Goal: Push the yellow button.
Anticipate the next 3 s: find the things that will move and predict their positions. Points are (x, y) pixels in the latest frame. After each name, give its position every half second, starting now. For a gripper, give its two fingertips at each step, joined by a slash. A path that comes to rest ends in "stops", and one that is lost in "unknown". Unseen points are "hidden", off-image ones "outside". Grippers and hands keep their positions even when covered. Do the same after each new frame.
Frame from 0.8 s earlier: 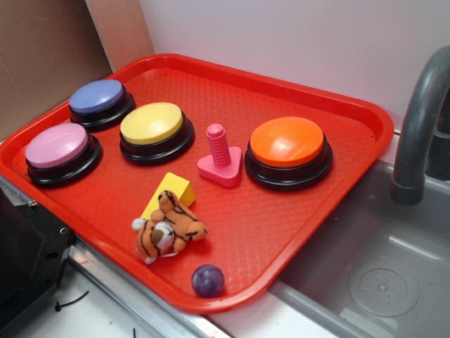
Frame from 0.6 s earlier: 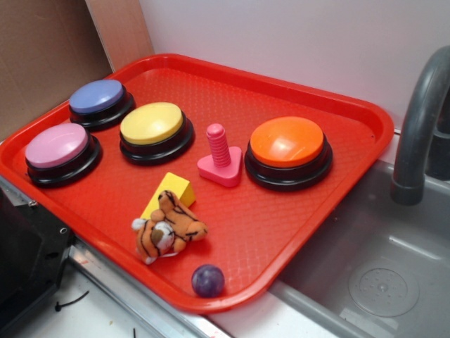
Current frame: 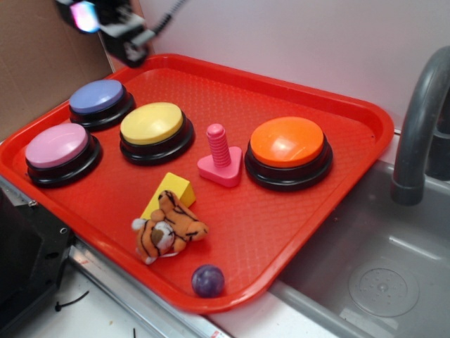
robot's right gripper: (97, 39)/(135, 62) (143, 91)/(176, 116) (138, 109)/(169, 131) (123, 115)/(153, 138) (108, 81)/(143, 99) (103, 61)/(140, 78) (86, 41)/(127, 59)

